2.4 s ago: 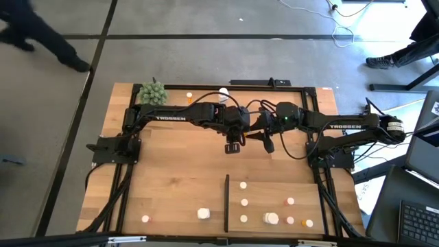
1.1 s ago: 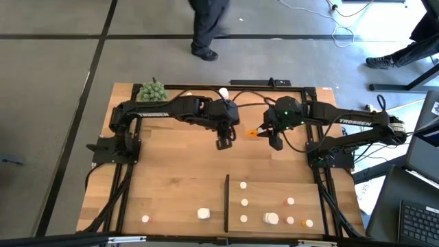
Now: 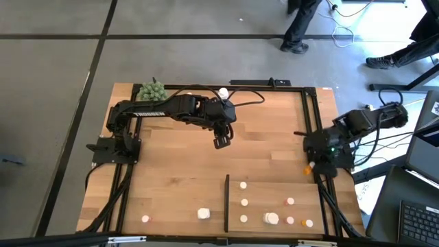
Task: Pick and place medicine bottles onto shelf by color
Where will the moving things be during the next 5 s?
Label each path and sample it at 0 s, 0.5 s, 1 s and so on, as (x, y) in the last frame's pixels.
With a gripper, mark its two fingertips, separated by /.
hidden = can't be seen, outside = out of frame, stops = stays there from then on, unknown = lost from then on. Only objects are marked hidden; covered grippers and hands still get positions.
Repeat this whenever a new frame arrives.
orange pill bottle with white cap: (309, 168) (311, 183) (313, 197) hidden hidden hidden hidden hidden hidden (310, 204) (310, 204)
robot's left gripper: (228, 122)/(229, 129) (226, 123)/(227, 129) (226, 123)/(227, 130) (226, 124)/(227, 131) (226, 124)/(227, 131) (228, 137)/(228, 144) (230, 151)/(228, 157) (229, 151)/(228, 157) (229, 151)/(228, 157) (229, 151)/(227, 157) (225, 140)/(224, 146)
robot's right gripper: (312, 171)/(312, 166) (317, 187)/(316, 181) (316, 199)/(316, 193) (312, 206)/(313, 200) (311, 207)/(311, 201) (312, 207)/(312, 201) (312, 207)/(312, 200) (313, 209)/(313, 200) (313, 209)/(313, 200) (315, 210)/(314, 201) (305, 186)/(305, 176)

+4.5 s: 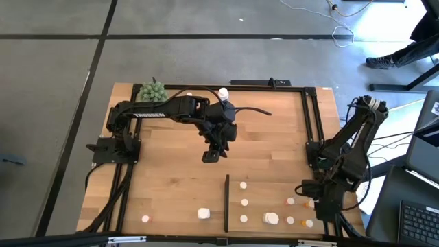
robot's left gripper: (229, 151)/(227, 157) (225, 140)/(224, 146) (201, 132)/(203, 138) (183, 144)/(187, 149) (172, 167)/(177, 172) (148, 193)/(153, 199) (138, 212)/(142, 218) (143, 219)/(147, 225) (129, 225)/(133, 231) (134, 228)/(138, 234) (141, 225)/(145, 231)
robot's right gripper: (315, 210)/(314, 201) (305, 186)/(305, 176) (300, 154)/(301, 144) (296, 143)/(298, 132) (292, 151)/(292, 139) (280, 165)/(277, 153) (264, 183)/(260, 171) (262, 185)/(258, 172) stops

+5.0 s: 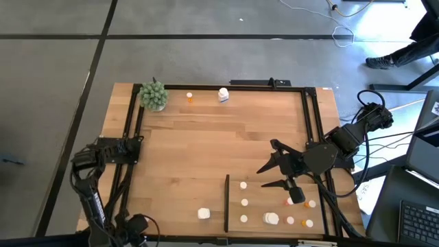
robot's left gripper: (141, 225)/(145, 231) (141, 214)/(145, 219) (144, 215)/(147, 220) (148, 213)/(152, 218) (151, 209)/(155, 214) (148, 211)/(152, 216) (146, 211)/(150, 217) (147, 212)/(150, 216) (149, 212)/(151, 215) (157, 206)/(159, 209) (175, 188)/(177, 191)
robot's right gripper: (262, 186)/(257, 173) (261, 184)/(257, 171) (259, 182)/(256, 169) (258, 180)/(255, 168) (255, 174)/(253, 161) stops

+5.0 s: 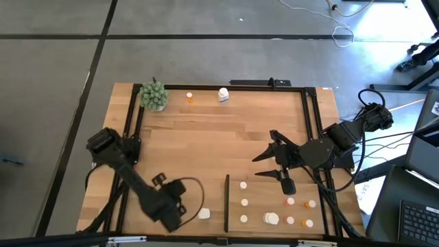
robot's left gripper: (175, 188)/(177, 191) (189, 164)/(191, 167) (209, 145)/(210, 147) (212, 142)/(213, 144) (212, 145)/(213, 147) (211, 143)/(213, 146) (212, 144)/(214, 148) (217, 143)/(219, 148) (217, 139)/(219, 144) (212, 141)/(214, 146) (211, 142)/(213, 146)
robot's right gripper: (255, 174)/(253, 161) (257, 178)/(254, 165) (263, 177)/(259, 165) (264, 177)/(260, 164) (262, 173)/(259, 161) stops

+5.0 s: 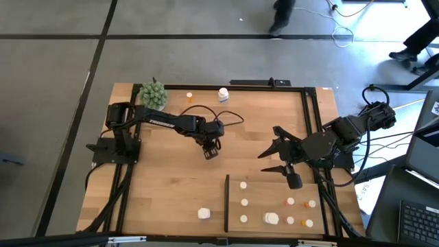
robot's left gripper: (211, 142)/(213, 146) (211, 141)/(213, 146) (210, 141)/(212, 146) (210, 140)/(212, 146) (206, 139)/(209, 147) (197, 138)/(201, 146) (192, 144)/(195, 153) (189, 159)/(192, 169) (187, 159)/(192, 169) (189, 153)/(194, 162) (188, 152)/(194, 161)
robot's right gripper: (261, 170)/(258, 158) (261, 170)/(258, 158) (261, 171)/(258, 158) (261, 171)/(258, 158) (261, 171)/(258, 158) (261, 171)/(258, 158) (261, 171)/(258, 158) (259, 171)/(256, 158) (255, 166)/(253, 154) (238, 133)/(239, 124) (218, 139)/(217, 131)

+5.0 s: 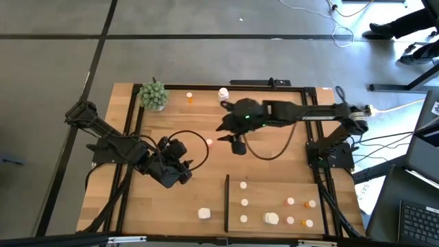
pink pill bottle with white cap: (209, 143) (209, 143) (209, 143) (209, 143) (209, 143) (209, 143) (209, 143) (209, 142) (213, 137) (229, 132) (259, 143)
robot's right gripper: (218, 139)/(217, 131) (212, 144)/(211, 137) (209, 143)/(208, 136) (208, 143)/(207, 137) (209, 145)/(208, 138) (209, 145)/(208, 139) (208, 145)/(208, 140) (206, 144)/(205, 140) (210, 137)/(210, 132) (226, 134)/(226, 129) (255, 145)/(256, 139)

